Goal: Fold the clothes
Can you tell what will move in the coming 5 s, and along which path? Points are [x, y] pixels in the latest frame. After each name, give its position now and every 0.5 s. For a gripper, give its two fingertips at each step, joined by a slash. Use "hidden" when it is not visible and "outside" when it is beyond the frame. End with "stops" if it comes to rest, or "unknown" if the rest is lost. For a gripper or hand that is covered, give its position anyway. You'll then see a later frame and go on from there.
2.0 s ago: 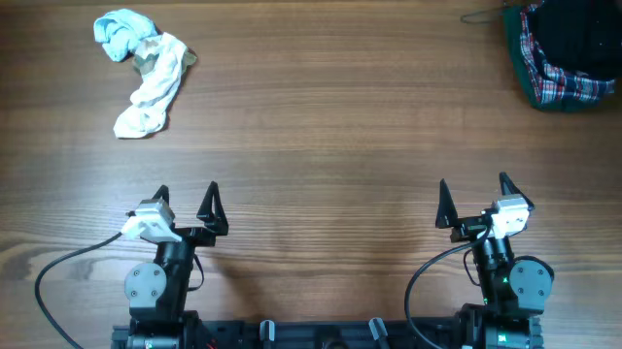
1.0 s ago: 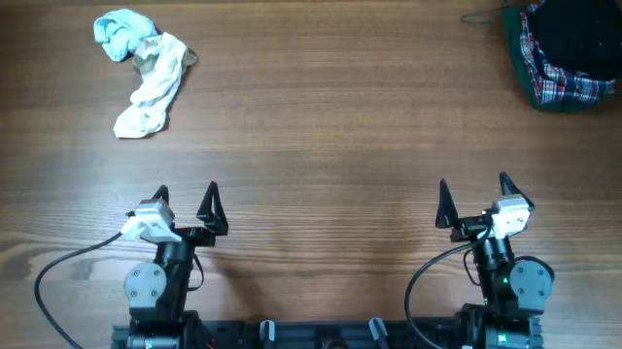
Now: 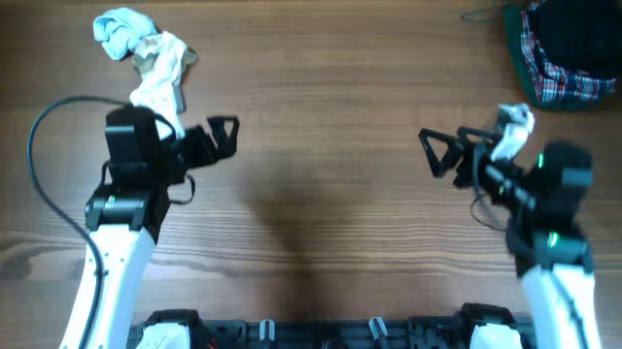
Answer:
white baby shirt with tan sleeves: [157, 85] [157, 85] [157, 85] [161, 79] [241, 92] [286, 101] [280, 112] [279, 123] [294, 138] [312, 154] [329, 165]
robot's left gripper: [195, 133]/[236, 123] [154, 94]/[194, 76] [124, 101]/[163, 88] [147, 101]/[150, 101] [263, 59]/[265, 60] [275, 61]/[277, 61] [277, 73]/[280, 74] [221, 95]/[228, 94] [227, 106]/[258, 106] [276, 101]/[305, 120] [304, 133]/[314, 160]
robot's right gripper: [423, 133]/[457, 130] [355, 83]/[389, 79] [364, 103]/[401, 102] [364, 109]/[402, 110] [365, 106]/[399, 108] [336, 110]/[367, 103] [298, 123]/[316, 103] [318, 111]/[318, 111] [341, 105]/[341, 105] [344, 118]/[345, 118] [345, 124]/[346, 124]

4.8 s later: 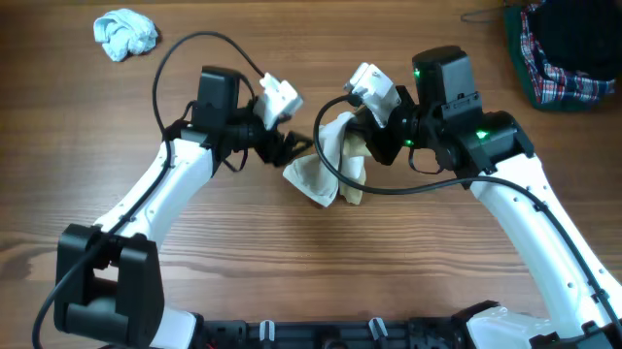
white baby shirt with tan sleeves: [329, 164] [329, 167] [326, 169] [340, 149] [343, 146] [342, 148] [342, 140] [333, 144] [325, 157] [326, 160] [320, 132]
robot's left gripper: [294, 118]/[312, 143] [309, 124]/[317, 151] [318, 141]/[318, 141] [258, 73]/[258, 73] [298, 117]/[313, 135] [334, 123]/[342, 138] [277, 85]/[277, 85] [250, 68]/[250, 68] [273, 121]/[283, 134] [287, 140]/[291, 160] [295, 138]/[295, 138]
robot's right gripper: [346, 123]/[346, 123] [343, 130]/[343, 130] [340, 131]/[340, 131] [372, 99]/[372, 99] [367, 107]/[367, 107] [365, 109]/[366, 109] [364, 105]/[365, 105] [337, 88]/[338, 87] [325, 108]/[325, 108] [325, 112]/[325, 111] [334, 108]/[334, 108]

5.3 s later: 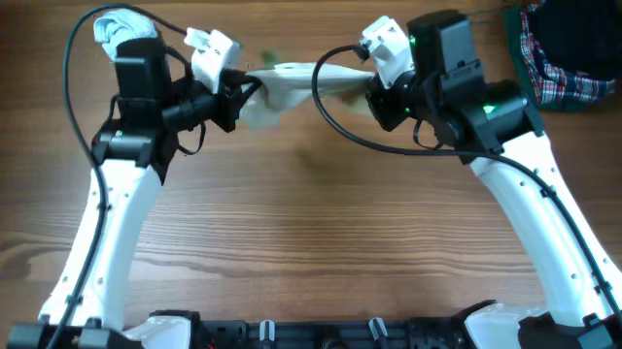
white baby shirt with tan sleeves: [303, 90] [393, 145] [333, 141] [337, 153] [335, 149] [315, 118] [301, 89] [317, 87] [330, 151] [336, 186] [328, 175]
robot's left gripper: [258, 80]/[258, 80] [267, 100]/[267, 100] [287, 114]/[299, 125] [304, 137]/[309, 147] [316, 151]/[317, 152] [258, 79]/[258, 79] [236, 59]/[236, 59] [248, 86]/[248, 86] [272, 143]/[272, 143] [251, 159]/[251, 159] [255, 149]/[255, 149]
robot's right gripper: [371, 83]/[371, 83] [383, 92]/[383, 92] [352, 105]/[353, 105] [345, 109]/[345, 109] [345, 113]/[345, 113] [357, 70]/[357, 70] [362, 60]/[362, 59] [374, 77]/[375, 77] [376, 130]/[376, 130] [403, 158]/[404, 158] [380, 133]/[380, 133]

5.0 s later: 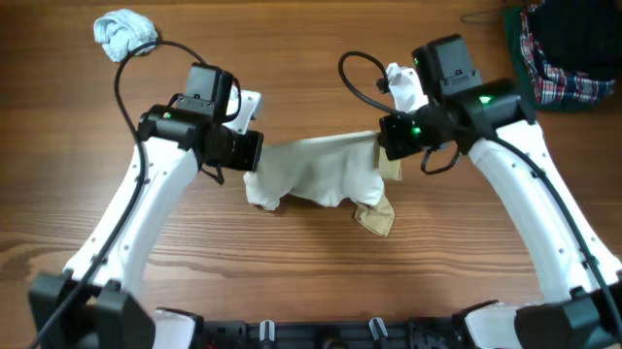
white baby shirt with tan sleeves: [328, 177] [323, 151] [320, 141] [319, 141] [316, 141] [311, 144] [311, 152] [311, 158] [314, 154] [322, 141] [330, 128]
robot's left gripper: [254, 153]/[254, 153] [256, 95]/[269, 97] [239, 147]/[280, 149] [247, 159]/[265, 160] [236, 154]/[236, 154] [230, 156]/[232, 156] [199, 174]/[233, 178] [187, 157]/[231, 160] [201, 161]/[243, 161] stops
robot's right gripper: [381, 137]/[382, 137] [345, 86]/[357, 81] [353, 123]/[393, 119] [347, 158]/[369, 156] [354, 164]/[368, 163] [360, 199]/[360, 199] [386, 218]/[386, 218] [379, 149]/[379, 149] [354, 118]/[375, 114] [357, 117]/[359, 117] [378, 63]/[378, 63]

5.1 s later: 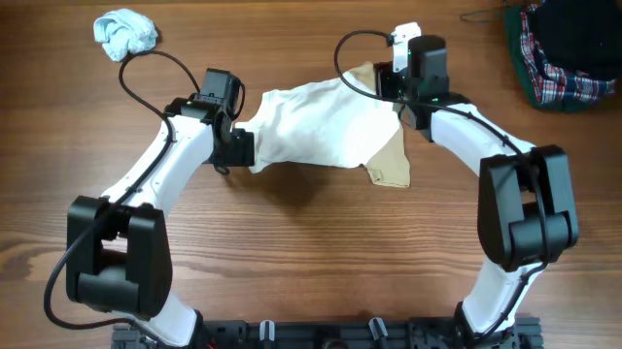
white baby shirt with tan sleeves: [332, 125] [332, 125] [332, 125] [332, 125] [333, 124] [335, 123] [335, 122] [335, 122] [331, 124] [324, 127] [318, 129]
robot's left gripper: [203, 157]/[244, 157] [205, 157]/[246, 157] [205, 157]/[246, 157] [206, 158]/[246, 158] [205, 159]/[245, 159] [205, 158]/[245, 159] [221, 180]/[259, 178] [250, 169]/[282, 171] [259, 160]/[261, 160] [235, 164]/[237, 164] [234, 164]/[238, 164]
robot's right gripper: [373, 68]/[403, 61] [364, 77]/[397, 70] [363, 80]/[389, 83] [369, 79]/[383, 81] [377, 79]/[377, 79] [380, 45]/[416, 51] [391, 104]/[435, 117] [376, 159]/[414, 166] [379, 165]/[410, 169] [380, 179]/[402, 180] [374, 189]/[391, 191]

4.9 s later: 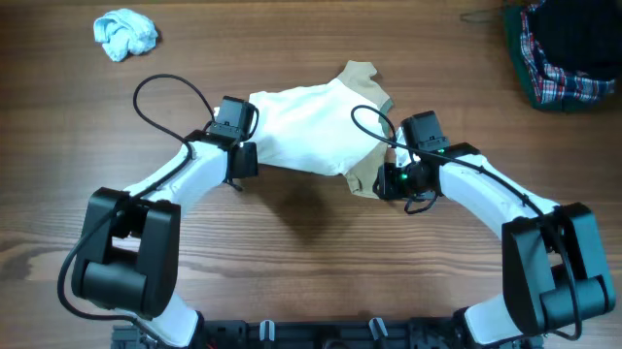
white baby shirt with tan sleeves: [318, 129] [317, 135] [313, 160] [309, 163] [307, 157] stops
robot's left gripper: [234, 164]/[237, 164] [235, 165]/[237, 164] [222, 197]/[222, 197] [229, 172]/[229, 172] [227, 161]/[228, 161] [194, 155]/[240, 151] [227, 113]/[270, 111] [251, 130]/[268, 129] [253, 137]/[253, 137] stops
robot's right gripper: [374, 189]/[392, 190] [369, 190]/[370, 190] [387, 222]/[388, 222] [375, 186]/[376, 186] [382, 161]/[382, 161] [359, 128]/[394, 127] [344, 107]/[373, 102] [342, 118]/[368, 113] [340, 116]/[365, 110] [339, 113]/[359, 109] [348, 113]/[349, 113]

